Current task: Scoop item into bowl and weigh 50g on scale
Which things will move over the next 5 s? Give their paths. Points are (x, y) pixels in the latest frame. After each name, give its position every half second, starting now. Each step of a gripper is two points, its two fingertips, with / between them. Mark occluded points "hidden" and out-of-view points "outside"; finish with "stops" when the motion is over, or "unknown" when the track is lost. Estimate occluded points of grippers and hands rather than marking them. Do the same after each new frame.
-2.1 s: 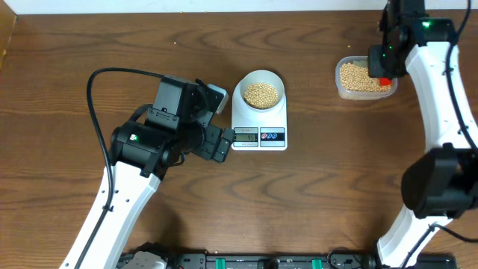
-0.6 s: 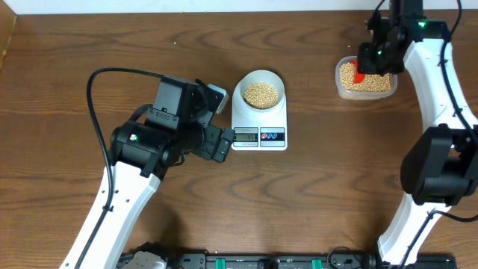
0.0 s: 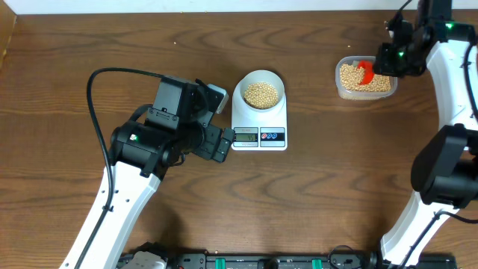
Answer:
red measuring scoop: (369, 72) (373, 69) (366, 61) (318, 51) (290, 64) (280, 71) (280, 71) (279, 72) (277, 72) (273, 74) (270, 75)
robot's right gripper: (375, 68)/(375, 68) (385, 68)/(385, 68) (382, 61)/(382, 61) (331, 48)/(331, 48) (300, 64)/(300, 64) (297, 65)/(297, 65) (290, 67)/(290, 67) (291, 69)/(291, 69) (289, 71)/(289, 71) (288, 71)/(288, 71) (279, 74)/(279, 74)

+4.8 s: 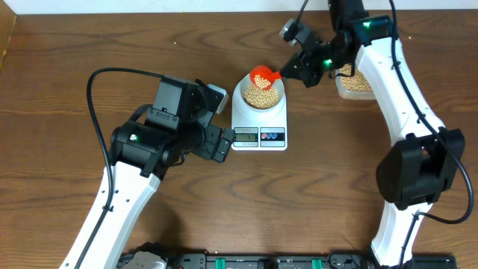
red measuring scoop: (270, 76) (270, 74) (270, 72) (269, 73) (273, 70) (287, 63) (302, 58) hidden hidden hidden (381, 66)
robot's right gripper: (282, 73)/(282, 73) (281, 70)/(281, 70) (280, 70)/(280, 70) (280, 70)/(280, 70) (285, 68)/(285, 68) (300, 61)/(300, 61) (317, 57)/(317, 57) (366, 54)/(366, 54) (403, 65)/(403, 65) (397, 58)/(397, 58) (388, 56)/(388, 56)

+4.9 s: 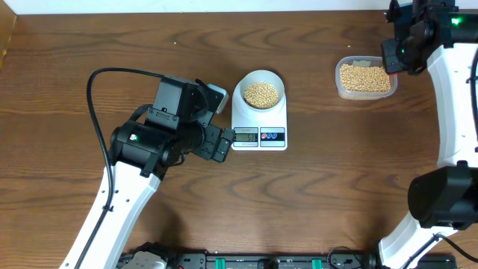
red measuring scoop: (394, 69) (332, 56) (290, 58) (271, 68) (267, 76) (265, 82) (264, 86) (262, 91) (263, 94) (267, 95) (272, 90)
robot's right gripper: (394, 59)/(394, 59) (345, 49)/(345, 49) (292, 59)/(292, 59) (276, 72)/(276, 72) (275, 76)/(275, 76) (272, 82)/(272, 82) (270, 87)/(270, 87) (268, 90)/(268, 90) (268, 92)/(268, 92) (277, 92)/(277, 92) (285, 85)/(285, 85)

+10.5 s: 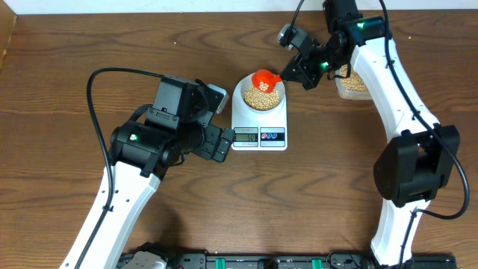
red measuring scoop: (271, 80) (312, 61) (368, 59) (378, 60) (387, 64) (372, 80) (343, 103) (350, 135) (353, 147) stops
robot's right gripper: (283, 76)/(283, 76) (334, 60)/(334, 60) (393, 63)/(393, 63) (394, 61)/(394, 61) (390, 57)/(390, 57) (374, 63)/(374, 63) (357, 102)/(357, 102) (369, 137)/(369, 137) (369, 147)/(379, 151) (376, 140)/(405, 153) (391, 90)/(430, 96)

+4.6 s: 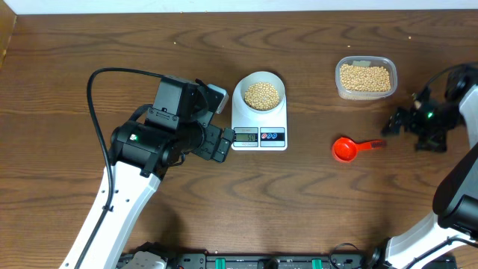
robot's right gripper: (383, 134)/(415, 147) (386, 84)/(427, 87) (384, 83)/(429, 84) (382, 79)/(428, 71) (369, 113)/(416, 99) (358, 146)/(404, 134) (366, 146)/(412, 143) (363, 150)/(406, 148) stops

